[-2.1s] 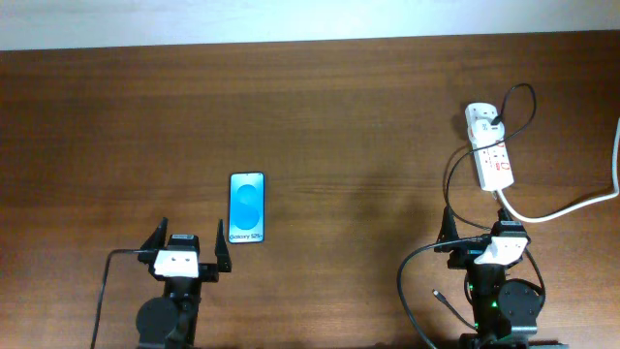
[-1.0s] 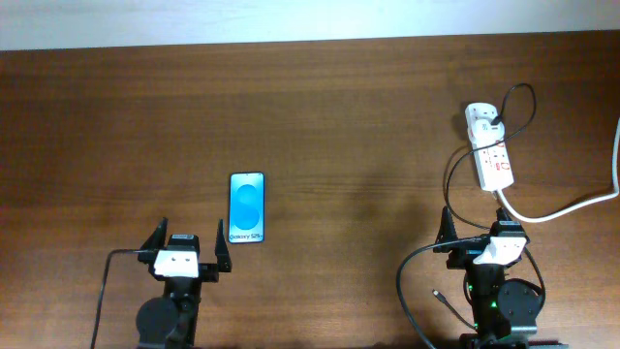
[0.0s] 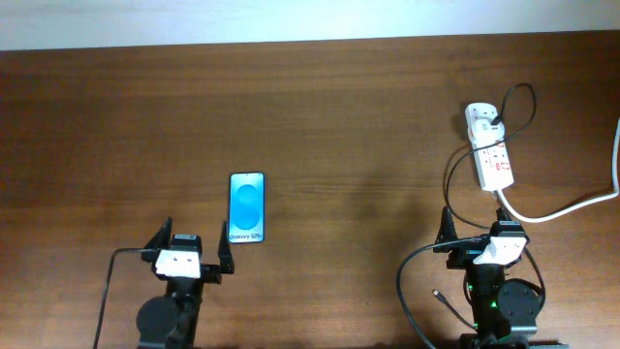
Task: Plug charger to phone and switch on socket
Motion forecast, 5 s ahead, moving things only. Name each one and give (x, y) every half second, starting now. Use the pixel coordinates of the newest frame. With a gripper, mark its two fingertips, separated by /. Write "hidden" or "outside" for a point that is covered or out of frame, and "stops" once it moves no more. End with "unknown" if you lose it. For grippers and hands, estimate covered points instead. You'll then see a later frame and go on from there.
blue-screen Galaxy phone: (246, 207) (246, 207) (246, 207) (246, 207) (246, 207) (246, 207) (246, 207) (246, 207) (250, 206) (257, 204) (270, 200)
robot's left gripper: (169, 219)/(222, 222) (176, 240)/(229, 246) (180, 207)/(233, 213) (199, 172)/(248, 174) (220, 204)/(263, 205) (220, 214)/(262, 211) (229, 206)/(271, 205) (228, 206)/(269, 205) (231, 216)/(264, 215) (243, 197)/(277, 189) (256, 204)/(281, 178)
robot's right gripper: (446, 208)/(497, 209) (446, 208)/(497, 209) (446, 208)/(497, 209) (446, 208)/(497, 209) (446, 208)/(497, 209) (446, 208)/(497, 209) (446, 208)/(497, 209) (446, 208)/(497, 209) (446, 208)/(497, 209) (446, 208)/(497, 209) (387, 254)/(399, 240)

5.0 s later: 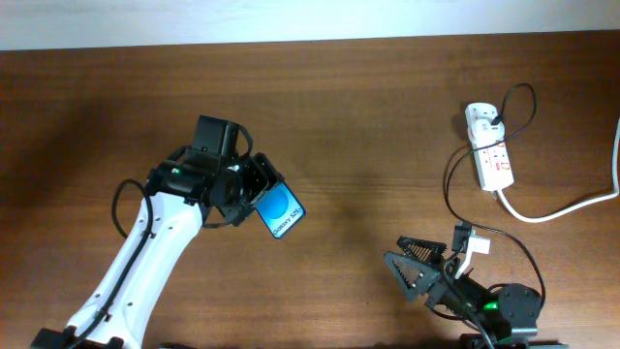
blue-screen Galaxy phone: (270, 200) (287, 192) (303, 184) (305, 180) (295, 177) (287, 176) (288, 184) (278, 186) (264, 185) (258, 226) (258, 228)
robot's left gripper: (256, 204)/(281, 178) (280, 200)/(303, 173) (285, 192)/(307, 164) (290, 190)/(311, 161) (287, 186)/(309, 157) (245, 192)/(288, 176) (275, 186)/(305, 173) (278, 175)/(282, 169) (261, 171)/(261, 171) (258, 208)/(258, 208) (258, 210)/(258, 210)
robot's right gripper: (387, 254)/(399, 240) (398, 217)/(413, 206) (297, 206)/(323, 191) (300, 192)/(307, 189) (306, 186)/(306, 186) (293, 192)/(293, 192) (297, 194)/(297, 194) (297, 195)/(297, 196) (295, 197)/(296, 213) (356, 210)/(388, 204) (431, 292)/(465, 256)

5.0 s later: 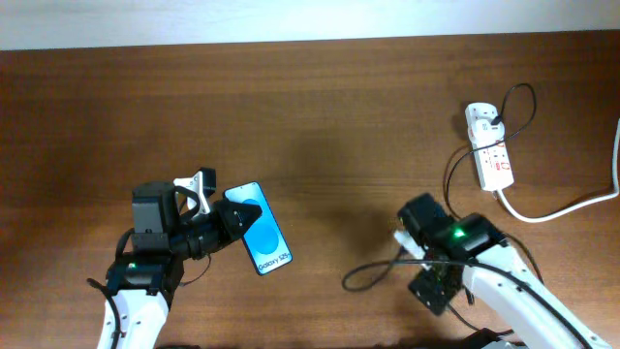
black charger cable: (488, 221) (488, 221) (488, 221) (488, 221) (488, 221) (488, 221) (488, 221) (488, 221) (483, 214) (478, 208) (473, 204)
robot's right gripper: (431, 292)/(465, 256) (475, 311)/(500, 277) (440, 308)/(464, 276) (439, 317)/(459, 289) (474, 327)/(482, 295) (471, 315)/(474, 281) (439, 275)/(445, 255) (447, 322)/(452, 300) (427, 242)/(427, 241) (384, 225)/(418, 198) (397, 242)/(417, 238)

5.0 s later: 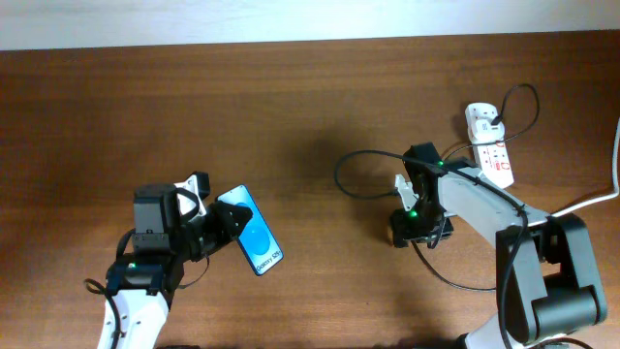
blue-screen Galaxy phone: (249, 230) (251, 232) (251, 233) (251, 234) (252, 234) (264, 219) (278, 204) (290, 192) (290, 199) stops
black charger cable: (473, 204) (469, 204) (471, 204) (471, 205) (467, 206) (451, 205) (433, 203) (418, 201) stops
robot's left gripper: (247, 214)/(250, 211) (247, 216)/(250, 214) (247, 217)/(250, 215) (247, 219)/(250, 217) (248, 218)/(249, 218) (265, 161)/(265, 161) (290, 170)/(290, 170) (291, 171)/(291, 171) (293, 179)/(293, 179) stops
robot's right gripper: (395, 244)/(420, 239) (386, 230)/(403, 227) (385, 230)/(425, 223) (401, 236)/(426, 234) (400, 244)/(400, 244) (357, 263)/(357, 262) (328, 260)/(328, 260) (312, 271)/(312, 270) stops

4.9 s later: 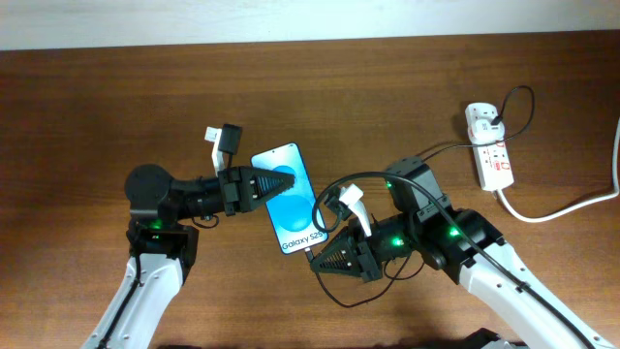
blue-screen Galaxy phone: (290, 198) (286, 192) (287, 180) (292, 174) (296, 176) (284, 197) (265, 174) (256, 156) (260, 165) (279, 186) (297, 165)
black charger cable: (418, 202) (417, 199) (417, 196) (418, 194) (418, 194) (406, 202) (405, 194) (407, 187) (403, 190) (405, 200) (407, 195)
robot's left gripper: (293, 179)/(293, 179) (290, 177)/(290, 178) (295, 164)/(295, 165) (301, 160)/(301, 160) (307, 162)/(307, 162) (301, 184)/(301, 184) (257, 136)/(257, 136) (258, 135)/(258, 135) (267, 145)/(267, 146) (288, 166)/(288, 166) (306, 147)/(306, 147)
robot's right gripper: (312, 267)/(313, 267) (307, 260)/(307, 260) (302, 245)/(302, 244) (305, 236)/(305, 236) (307, 239)/(308, 239) (300, 220)/(303, 207) (302, 233)/(311, 215) (286, 225)/(286, 225) (282, 234)/(282, 234) (291, 223)/(294, 216) (352, 250)/(388, 233)

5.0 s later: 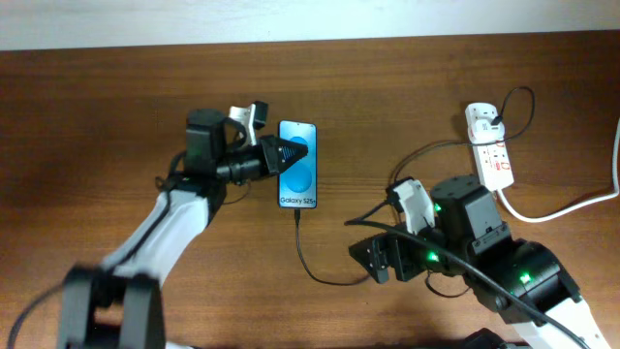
blue-screen Galaxy phone: (297, 165) (300, 184) (298, 191) (296, 193) stops
robot's left gripper: (306, 147)/(306, 147) (308, 172)/(309, 171) (299, 181)/(314, 176) (288, 186)/(306, 180) (281, 190)/(299, 183) (265, 205)/(290, 195) (153, 282)/(209, 285) (130, 263)/(188, 255) (139, 260)/(194, 251) stops
robot's right gripper: (352, 250)/(388, 233) (364, 256)/(404, 241) (366, 258)/(406, 242) (366, 258)/(407, 242) (366, 258)/(407, 242) (364, 257)/(407, 241) (362, 262)/(405, 249) (462, 223)/(493, 233) (506, 154)/(506, 154) (502, 142)/(503, 142) (500, 143)/(500, 143)

